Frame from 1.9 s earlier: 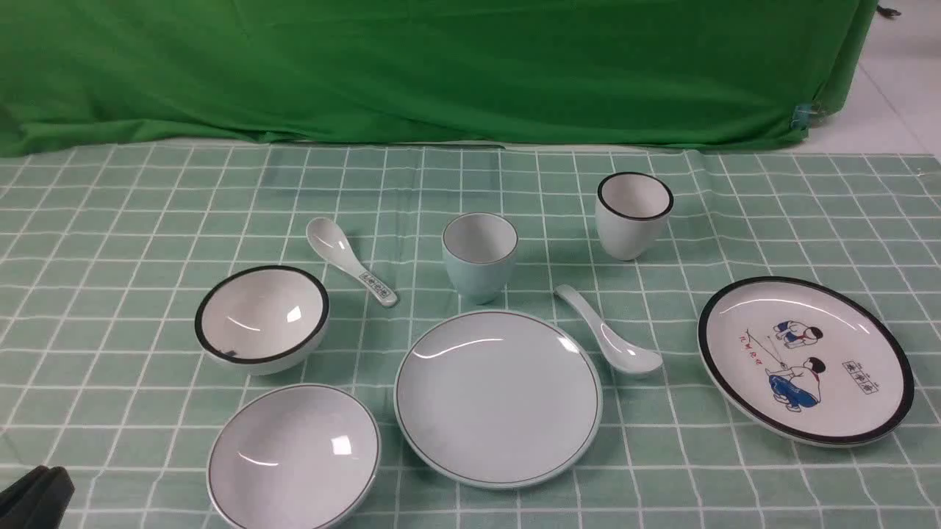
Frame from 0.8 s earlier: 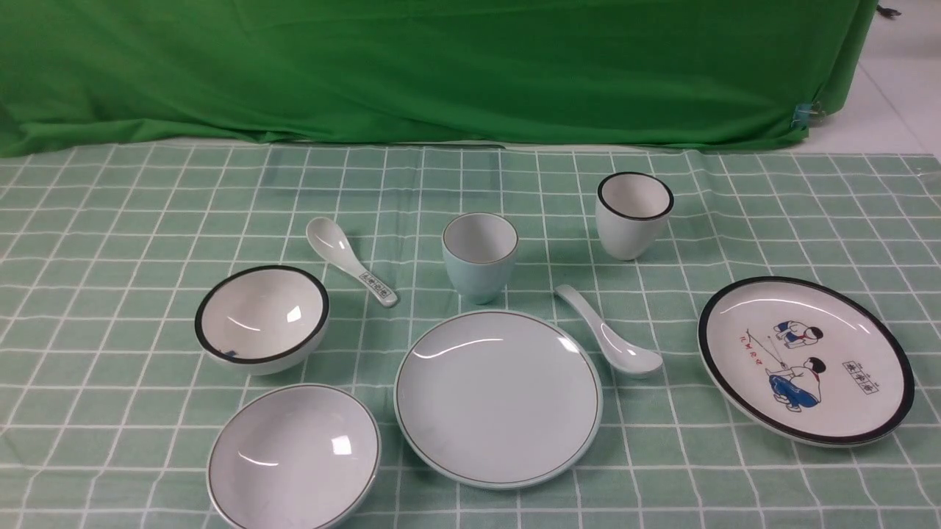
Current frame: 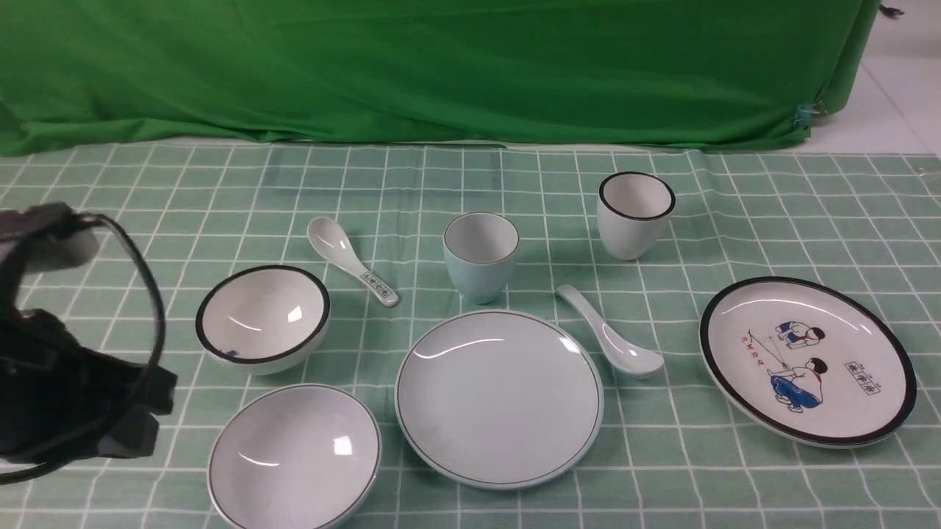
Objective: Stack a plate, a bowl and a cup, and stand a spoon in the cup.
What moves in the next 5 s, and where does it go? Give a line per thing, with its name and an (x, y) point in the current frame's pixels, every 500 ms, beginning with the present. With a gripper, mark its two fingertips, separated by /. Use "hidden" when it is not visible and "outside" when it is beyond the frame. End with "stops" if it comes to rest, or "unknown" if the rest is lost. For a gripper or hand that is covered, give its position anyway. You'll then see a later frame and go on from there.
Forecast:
pale blue bowl: (294, 458) (294, 458) (294, 458) (382, 339) (503, 338) (500, 370) stops
pale blue cup: (479, 257) (479, 257) (479, 257) (479, 257) (479, 257) (479, 257) (479, 257) (479, 257) (469, 210) (512, 316) (509, 336)
robot's left gripper: (133, 434)/(134, 434) (197, 426)/(209, 428) (197, 456)/(249, 459) (316, 332)/(319, 332) (437, 336)/(439, 336) (433, 365)/(445, 365) (431, 190)/(471, 190) (430, 233)/(474, 238) (437, 202)/(441, 203) (475, 285)/(478, 287) (476, 312)/(480, 313)
robot's right gripper: outside (911, 469)/(918, 467) (902, 453)/(911, 451) (901, 451)/(911, 448) (899, 449)/(911, 446) (893, 430)/(907, 427) (891, 429)/(908, 425) (890, 429)/(909, 425) (890, 429)/(909, 424) (888, 418)/(906, 413) (884, 409)/(905, 404)

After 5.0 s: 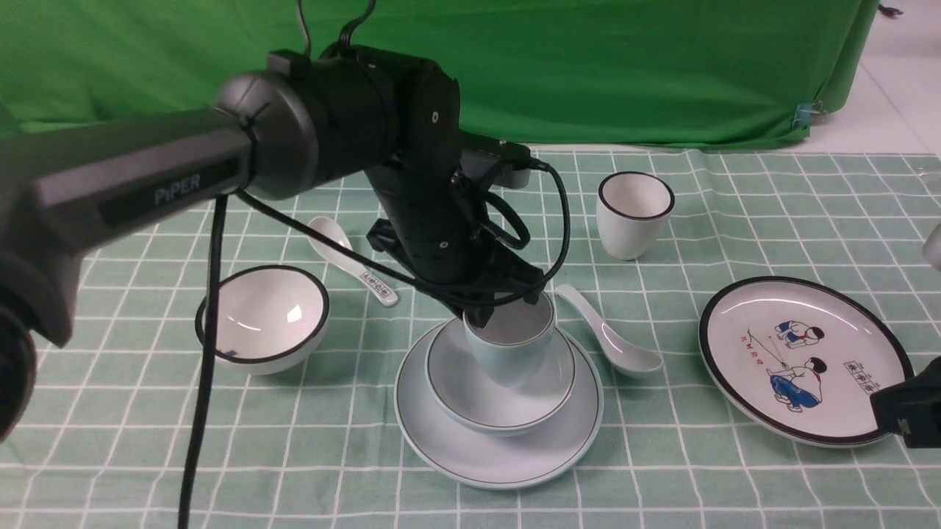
pale blue cup: (509, 336) (509, 359) stops
plain pale ceramic spoon: (609, 334) (609, 334) (609, 334) (609, 334) (605, 298) (597, 210) (544, 209) (507, 260) (503, 291) (499, 306) (497, 309)
robot's left gripper: (476, 312)/(480, 313) (459, 321)/(488, 333) (403, 243)/(409, 246) (263, 400)/(264, 400) (206, 450)/(207, 451) (198, 435)/(199, 436) (192, 412)/(194, 413) (192, 412)/(193, 413) (192, 414)/(194, 414) (192, 414)/(194, 415) (204, 380)/(206, 380)
robot's right gripper: (884, 409)/(905, 404) (880, 392)/(903, 387) (731, 272)/(757, 262) (596, 282)/(628, 267) (558, 316)/(595, 300) (575, 201)/(590, 195) (505, 170)/(525, 161) (479, 219)/(501, 208) (477, 245)/(498, 235) (478, 286)/(504, 273) (794, 145)/(810, 138)

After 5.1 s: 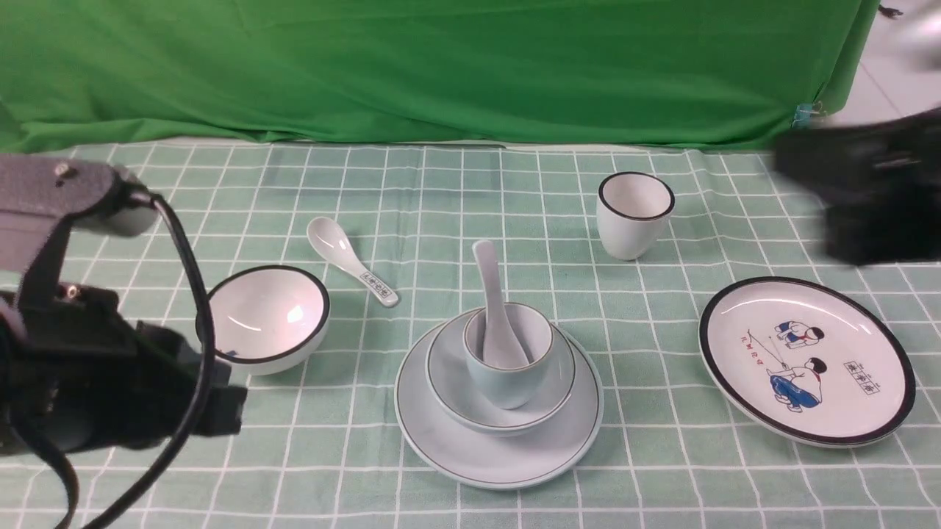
robot's left gripper: (221, 348)/(223, 349) (242, 293)/(243, 293) (103, 426)/(105, 426) (92, 408)/(93, 409) (88, 410)/(90, 411) (27, 482)/(29, 482) (36, 485)/(39, 485) stops

